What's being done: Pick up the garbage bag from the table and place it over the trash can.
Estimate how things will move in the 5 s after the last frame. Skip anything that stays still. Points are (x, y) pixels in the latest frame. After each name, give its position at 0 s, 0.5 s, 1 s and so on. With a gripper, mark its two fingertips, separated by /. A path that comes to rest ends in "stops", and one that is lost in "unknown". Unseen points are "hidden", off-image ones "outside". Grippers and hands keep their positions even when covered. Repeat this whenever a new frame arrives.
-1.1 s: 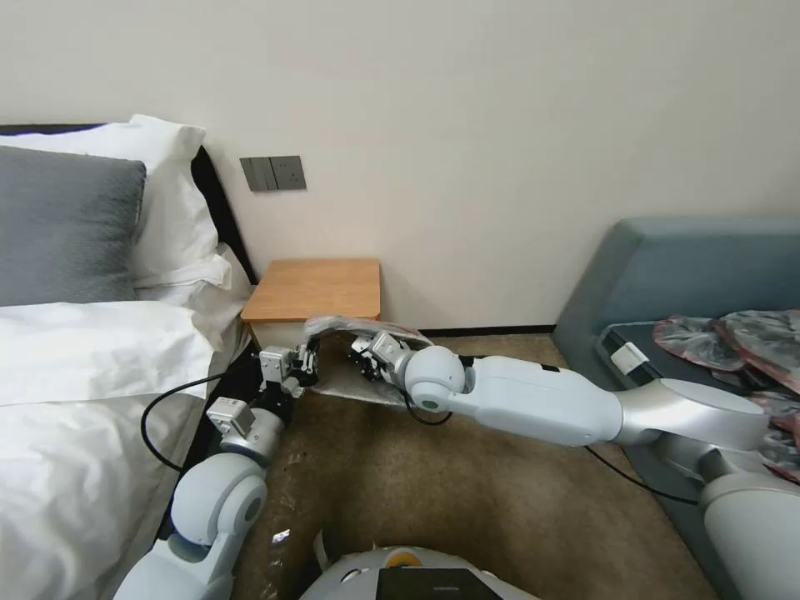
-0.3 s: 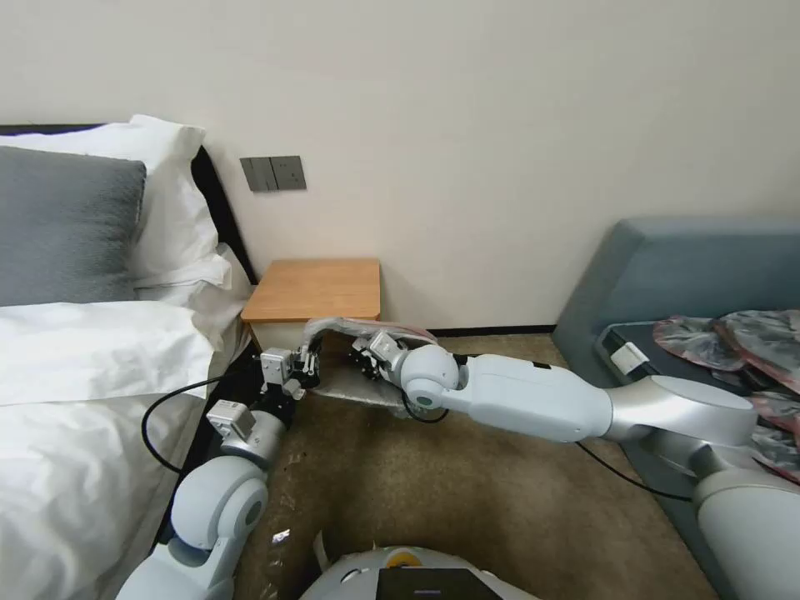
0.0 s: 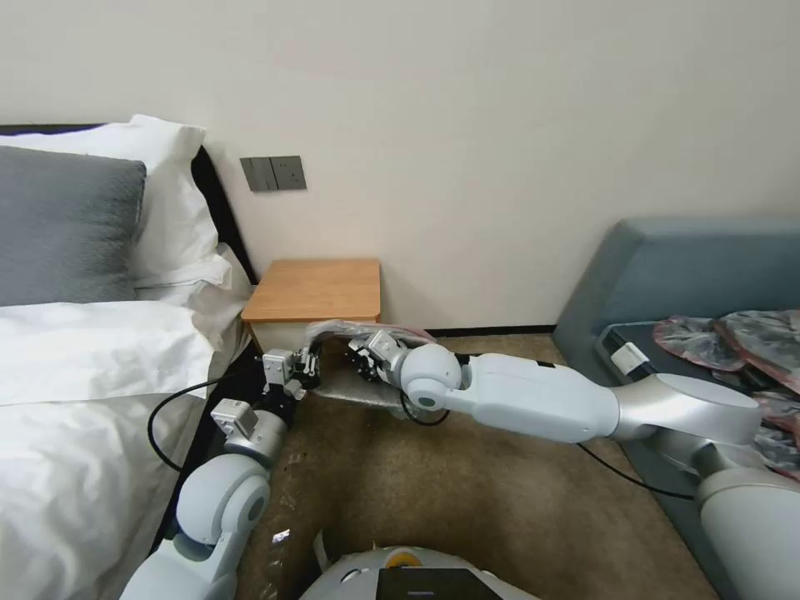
green trash can: (371, 369) (371, 369) (371, 368) (367, 368) (361, 373) (356, 380) (350, 387) (356, 400) (365, 417) (372, 434) (383, 448)
clear plastic garbage bag: (371, 365) (371, 365) (371, 364) (367, 364) (361, 369) (356, 377) (350, 385) (356, 397) (365, 414) (372, 430) (383, 444)
robot's left gripper: (319, 335)/(321, 335) (321, 336)/(322, 336) (320, 335)/(321, 335) (315, 340)/(316, 340) (315, 349)/(316, 349) (316, 353)/(317, 352) (302, 368)/(303, 368) (304, 379)/(306, 378) (314, 393)/(316, 393) (324, 417)/(325, 416) (336, 432)/(337, 432)
robot's right gripper: (353, 356)/(353, 356) (356, 361)/(355, 361) (355, 361)/(354, 361) (353, 361)/(353, 361) (368, 330)/(358, 337) (428, 310)/(399, 326) (464, 310)/(423, 331) (495, 326)/(449, 339) (531, 351)/(478, 357) (545, 359)/(489, 363) (542, 363)/(485, 367)

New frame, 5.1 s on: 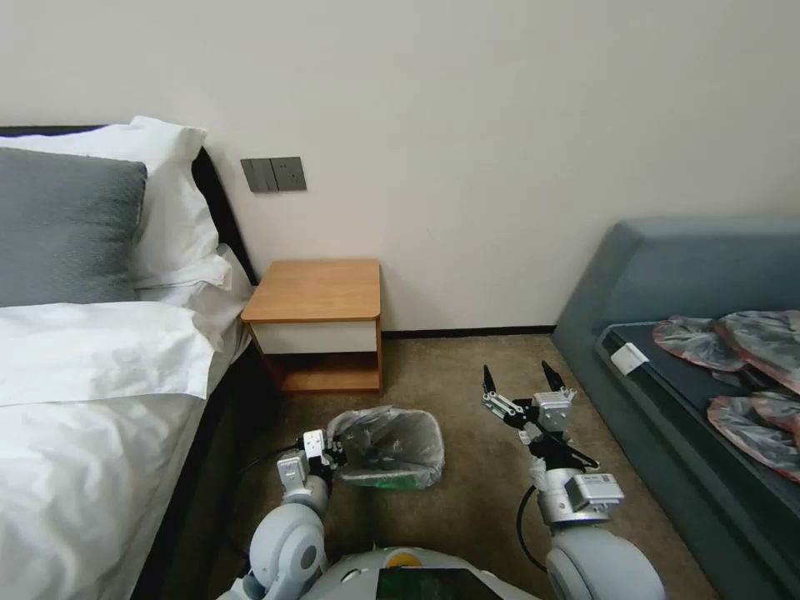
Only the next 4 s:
robot's left gripper: (338, 435)/(339, 434) (338, 440)/(344, 439) (329, 437)/(355, 431) (318, 430)/(357, 422) (299, 397)/(340, 392) (285, 354)/(335, 359) (250, 354)/(305, 353) stops
robot's right gripper: (541, 364)/(485, 368) (537, 367)/(481, 372) (535, 369)/(479, 374) (535, 371)/(479, 375) (547, 369)/(490, 371) (563, 369)/(504, 367) stops

